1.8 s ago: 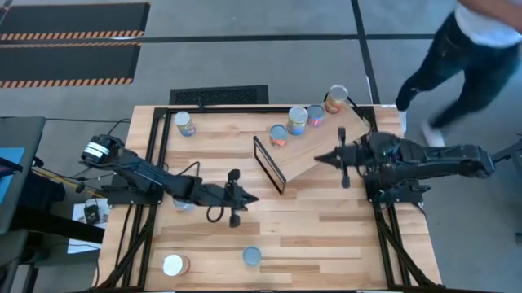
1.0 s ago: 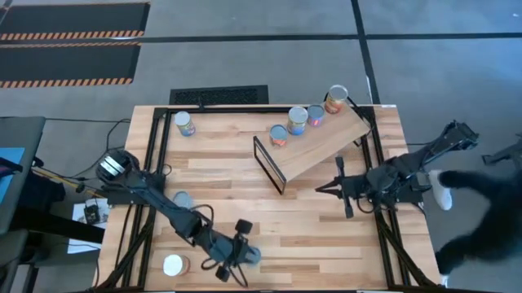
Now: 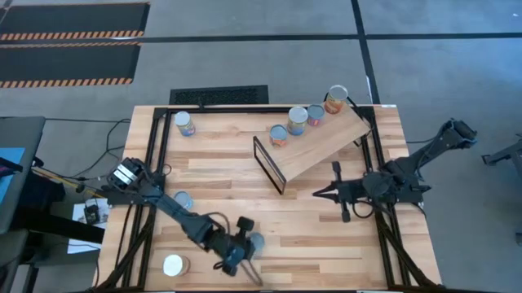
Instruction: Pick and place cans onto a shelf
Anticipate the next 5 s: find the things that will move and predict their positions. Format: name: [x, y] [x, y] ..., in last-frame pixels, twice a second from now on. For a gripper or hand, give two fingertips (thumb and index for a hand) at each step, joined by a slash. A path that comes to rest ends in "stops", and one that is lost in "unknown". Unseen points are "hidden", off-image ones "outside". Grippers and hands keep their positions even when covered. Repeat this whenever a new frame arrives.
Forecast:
short green-label can: [255, 243] [264, 236] [273, 229] [275, 227] [273, 227] [285, 221] [312, 176] [326, 139] [327, 131] stops
robot's left gripper: [256, 249]/[255, 249] [276, 230]/[276, 230] [275, 232]/[275, 232] [276, 231]/[274, 236] [274, 235]/[272, 242] [270, 225]/[269, 232] [253, 203]/[252, 210] [253, 197]/[252, 204] stops
robot's right gripper: [313, 196]/[313, 195] [312, 208]/[311, 207] [300, 222]/[299, 216] [291, 238]/[287, 225] [281, 239]/[277, 231] [284, 231]/[284, 231] [313, 185]/[313, 183] [320, 138]/[321, 137] [318, 135]/[318, 134] [317, 134]/[318, 132] [319, 130]/[321, 128]

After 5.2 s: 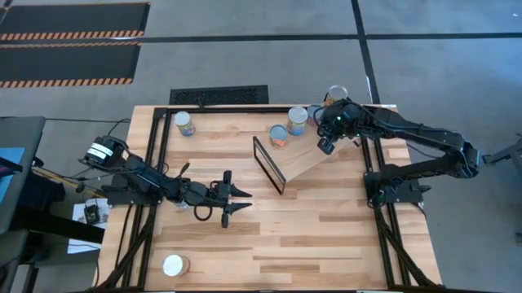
tall orange-label can: [176, 265] [176, 265] [176, 265] [176, 265] hidden hidden [217, 230] [263, 218] [277, 216] stops
person's left hand: outside outside outside outside [466, 78]/[454, 88] [420, 96]/[410, 107] outside outside outside outside outside
robot's left gripper: [252, 197]/[252, 204] [252, 200]/[252, 206] [257, 230]/[256, 232] [226, 255]/[226, 257] [185, 269]/[193, 277] [179, 267]/[184, 272] [208, 243]/[208, 243] [269, 220]/[269, 220] [281, 223]/[281, 223] [280, 225]/[280, 225] [282, 226]/[282, 229]
robot's right gripper: [319, 131]/[321, 127] [318, 130]/[321, 124] [317, 158]/[317, 157] [317, 183]/[317, 183] stops

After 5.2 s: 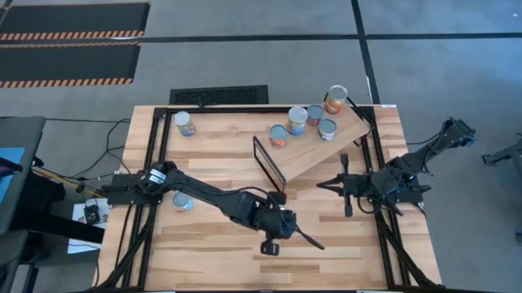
tall orange-label can: [280, 218] [280, 218] [280, 218] [280, 218] [279, 218] [283, 214] [298, 200] [340, 154] [357, 121] [351, 117] [347, 114]
robot's left gripper: [286, 226]/[285, 230] [277, 233]/[277, 233] [270, 235]/[270, 235] [254, 204]/[254, 204] stops
robot's right gripper: [317, 187]/[317, 186] [322, 201]/[322, 201] [309, 200]/[309, 199] [294, 221]/[293, 214] [287, 228]/[285, 221] [284, 220]/[284, 219] [298, 217]/[298, 216] [343, 156]/[343, 156] [352, 122]/[352, 122] [347, 116]/[347, 115] [342, 115]/[342, 114]

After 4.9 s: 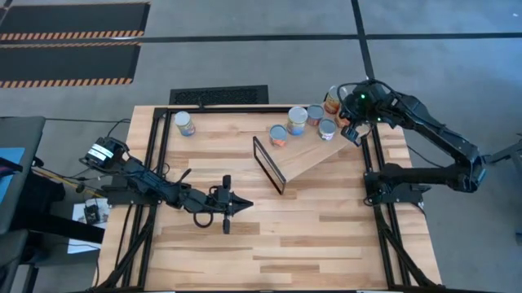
tall yellow and blue can: [184, 124] [184, 124] [184, 124] [184, 124] hidden hidden hidden [217, 159] [249, 203] [270, 210] [275, 209]
robot's left gripper: [254, 204]/[254, 204] [254, 204]/[254, 204] [259, 195]/[259, 195] [228, 157]/[228, 157] [197, 131]/[199, 133] [185, 121]/[190, 126] [188, 124]/[188, 124] [214, 154]/[214, 154] [245, 211]/[245, 211] [275, 218]/[275, 218] [277, 211]/[277, 214]
robot's right gripper: [342, 115]/[342, 114] [342, 115]/[345, 109] [340, 121]/[341, 119] [326, 152]/[326, 152] [322, 175]/[322, 175] [318, 177]/[318, 177] stops

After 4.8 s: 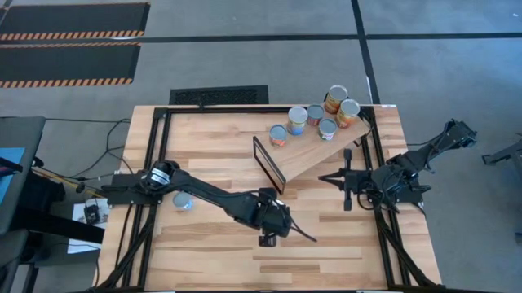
tall yellow and blue can: [275, 209] [275, 209] [275, 209] [275, 209] [275, 209] [288, 211] [299, 199] [305, 167] [311, 140] stops
robot's left gripper: [277, 217]/[277, 217] [273, 217]/[273, 219] [259, 214]/[259, 214] [253, 192]/[253, 192] [254, 187]/[254, 187] stops
robot's right gripper: [319, 179]/[319, 178] [317, 184]/[317, 183] [301, 204]/[301, 200] [287, 222]/[285, 212] [279, 217]/[277, 210] [283, 217]/[283, 217] [305, 197]/[305, 197] [306, 147]/[306, 147] [306, 141]/[306, 141] [306, 138]/[307, 136] [305, 139]/[307, 134]

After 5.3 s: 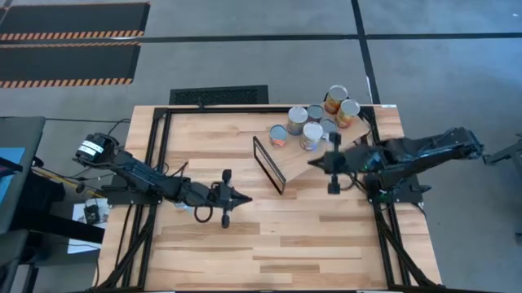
short light-blue can: [183, 201] hidden hidden hidden [229, 216] [244, 216] [262, 216] [280, 216] [284, 215] [288, 215] [291, 214]
robot's left gripper: [253, 199]/[253, 199] [238, 211]/[238, 212] [189, 200]/[193, 206] [185, 201]/[189, 206] [216, 218]/[216, 218] [248, 205]/[248, 205] [256, 219]/[256, 219] [276, 221]/[276, 221] [285, 218]/[285, 220] [285, 226]/[284, 230] [280, 248]/[280, 248]
robot's right gripper: [308, 162]/[308, 162] [316, 186]/[316, 185] [320, 191]/[320, 190] [320, 191]/[319, 190] [319, 191]/[319, 190] [319, 191]/[319, 190] [314, 206]/[314, 206] [304, 227]/[304, 227] [308, 225]/[308, 225] stops

